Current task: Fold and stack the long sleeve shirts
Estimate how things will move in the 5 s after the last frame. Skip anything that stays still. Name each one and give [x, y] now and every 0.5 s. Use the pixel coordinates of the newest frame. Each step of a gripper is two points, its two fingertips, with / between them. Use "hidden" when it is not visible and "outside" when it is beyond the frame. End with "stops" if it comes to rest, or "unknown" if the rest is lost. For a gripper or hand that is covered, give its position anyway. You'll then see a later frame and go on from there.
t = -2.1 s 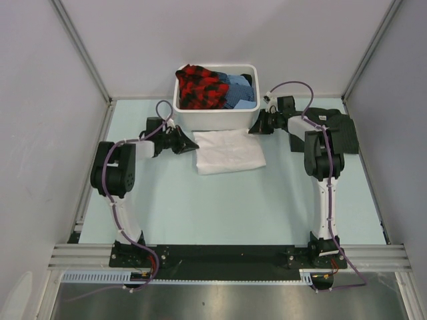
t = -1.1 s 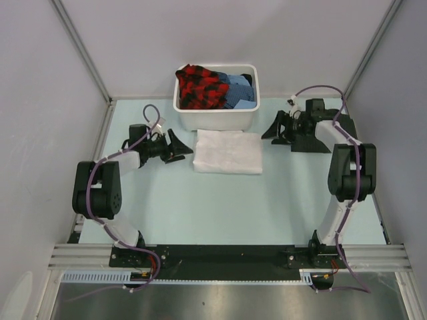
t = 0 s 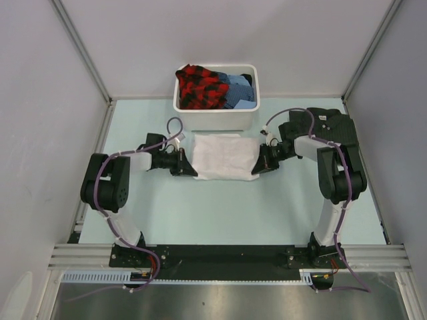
white long sleeve shirt: [225, 157] [224, 164] [223, 171] [223, 171] [220, 167] [215, 173] stops
robot's left gripper: [197, 175]/[197, 175] [186, 189]/[192, 185] [183, 158]/[192, 156] [193, 155]/[193, 155] [187, 160]/[187, 160] [188, 162]/[188, 162] [187, 157]/[187, 157] [174, 157]/[182, 152] [204, 190]/[210, 187] [186, 190]/[191, 184] [188, 155]/[194, 152]
robot's right gripper: [253, 173]/[253, 173] [252, 181]/[260, 184] [252, 154]/[259, 155] [248, 153]/[248, 153] [243, 147]/[243, 147] [244, 165]/[244, 165] [244, 155]/[244, 155] [240, 154]/[250, 158] [223, 180]/[230, 181] [246, 170]/[249, 173] [244, 151]/[248, 153]

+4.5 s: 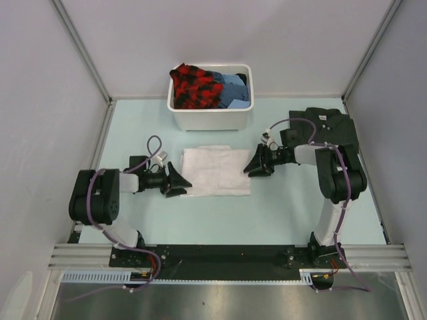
robot's left gripper: [187, 191]/[191, 185] [190, 157]/[195, 154] [184, 151]/[192, 148] [191, 153]/[192, 152] [191, 152]/[192, 152] [191, 155]/[192, 154] [191, 157]/[192, 156] [191, 157]/[191, 157] [189, 149]/[189, 149] [188, 154]/[190, 153] [193, 151]/[197, 149]
robot's right gripper: [244, 171]/[248, 175] [243, 152]/[246, 153] [246, 143]/[252, 145] [245, 142]/[253, 150] [239, 146]/[246, 154] [241, 143]/[248, 150] [240, 140]/[248, 147] [239, 140]/[247, 145] [246, 136]/[252, 141] [234, 152]/[237, 155] [238, 161]/[241, 163]

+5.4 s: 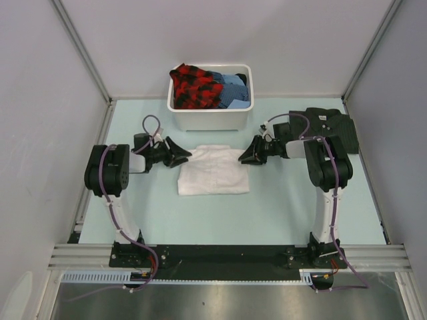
robot's left gripper: [187, 159]/[191, 154] [209, 149]/[209, 149] [209, 151]/[209, 151] [193, 150]/[197, 142] [212, 160]/[217, 151] [193, 162]/[199, 154] [197, 195]/[203, 187] [180, 172]/[188, 175] [154, 165]/[168, 166] [144, 165]/[159, 164] [142, 166]/[158, 166]
robot's right gripper: [240, 159]/[242, 162] [223, 145]/[223, 145] [224, 154]/[224, 154] [231, 148]/[233, 152] [215, 143]/[220, 154] [231, 144]/[237, 155] [223, 178]/[230, 188] [239, 167]/[248, 167] [203, 195]/[204, 191] [186, 199]/[186, 194] [195, 202]/[195, 202]

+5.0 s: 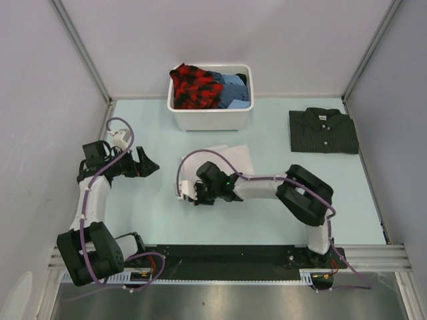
white long sleeve shirt: [218, 171] [228, 196] [226, 196] [226, 195] [184, 166] [204, 178] [235, 184] [242, 184] [248, 177] [252, 171] [252, 171]
robot's left gripper: [142, 166]/[158, 166] [177, 178]/[188, 179] [197, 187]/[205, 185] [210, 190]/[210, 189] [186, 155]/[186, 155] [221, 179]/[221, 179] [263, 177]/[281, 187] [210, 149]/[224, 152] [208, 167]/[218, 174] [215, 151]/[221, 163] [215, 146]/[219, 161]
robot's right gripper: [196, 202]/[196, 202] [245, 236]/[243, 233] [249, 220]/[243, 199] [255, 202]/[255, 180] [257, 188]/[266, 171] [280, 165]/[293, 171] [287, 171]/[296, 185] [267, 184]/[275, 194] [272, 169]/[272, 169] [271, 153]/[283, 157] [274, 183]/[286, 191]

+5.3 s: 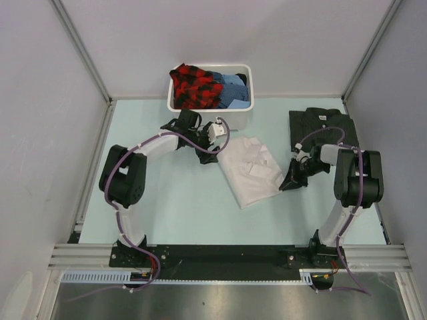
white long sleeve shirt: [252, 171] [255, 165] [256, 163] [254, 163] [254, 174] [253, 175] [253, 176] [253, 177] [254, 173] [255, 170] [255, 170]
robot's left gripper: [214, 145]/[218, 161] [217, 147]/[221, 162] [219, 152]/[224, 164] [222, 164]/[222, 164] [220, 196]/[220, 196] [209, 175]/[214, 178] [208, 173]/[217, 174] [212, 175]/[216, 175] [221, 161]/[221, 161] [215, 161]/[221, 162] [218, 164]/[225, 163]
robot's right gripper: [281, 189]/[281, 189] [292, 148]/[305, 149] [271, 188]/[281, 195] [272, 189]/[272, 189] [284, 187]/[284, 187] [286, 182]/[295, 183] [280, 161]/[289, 163] [279, 161]/[282, 162] [283, 158]/[283, 158] stops

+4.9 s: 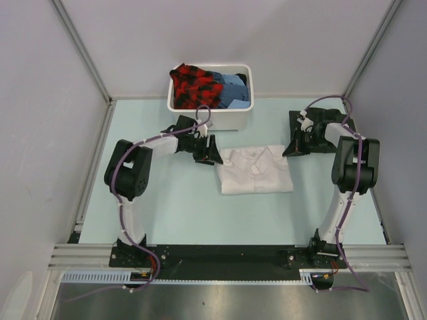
robot's left gripper: [215, 164]/[223, 163] [227, 159]/[227, 159] [227, 164]/[227, 164] [227, 163]/[227, 163] [219, 159]/[226, 160] [248, 178]/[254, 182] [228, 190]/[235, 184] [239, 158]/[248, 155] [231, 148]/[242, 157] [278, 184]/[277, 199] [288, 188]/[288, 188]
robot's right gripper: [283, 155]/[283, 155] [284, 153]/[284, 153] [287, 156]/[290, 157] [285, 155]/[285, 155] [284, 151]/[291, 153] [258, 172]/[266, 178] [275, 171]/[279, 183] [266, 147]/[273, 156] [284, 142]/[291, 152] [301, 165]/[309, 182] [300, 175]/[306, 193]

